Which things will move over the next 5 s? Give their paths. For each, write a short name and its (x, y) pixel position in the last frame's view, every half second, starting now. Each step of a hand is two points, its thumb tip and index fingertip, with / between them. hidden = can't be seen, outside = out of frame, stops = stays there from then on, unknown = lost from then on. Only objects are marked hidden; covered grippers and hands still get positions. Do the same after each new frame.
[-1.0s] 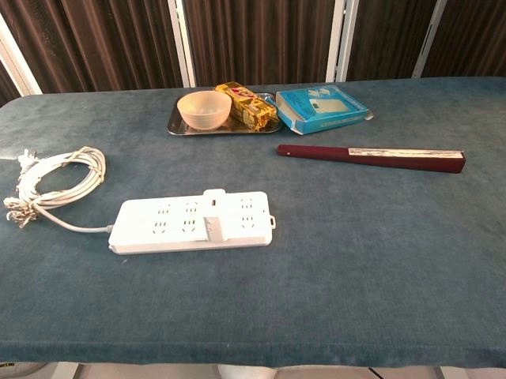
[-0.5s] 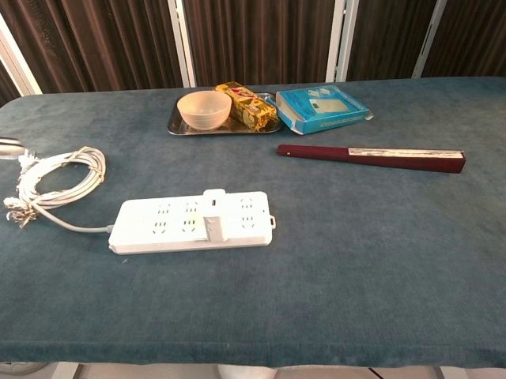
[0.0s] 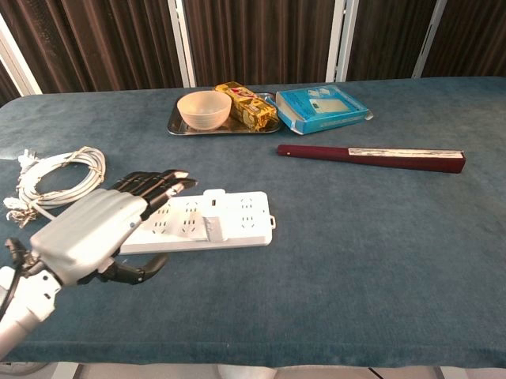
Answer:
white charger plug: (215, 216) (215, 216) (215, 214) (216, 214) (218, 214) (219, 213) (222, 216) (223, 219) (221, 217) (196, 201) (75, 197)
left robot hand: (164, 256)/(195, 182) (210, 249)/(236, 179) (220, 244)/(241, 174) (225, 242)/(244, 181) (228, 241)/(245, 197) (230, 239)/(246, 200) (233, 242)/(249, 202) (233, 246)/(249, 209) (231, 243)/(244, 207) (207, 225)/(219, 188) (89, 218)/(102, 183)
right robot hand: outside outside outside outside (484, 220)/(426, 130) (398, 229)/(345, 172) (320, 242)/(269, 208) (291, 256)/(242, 222) (290, 258)/(240, 224) (310, 238)/(259, 201) (408, 132)/(351, 79)

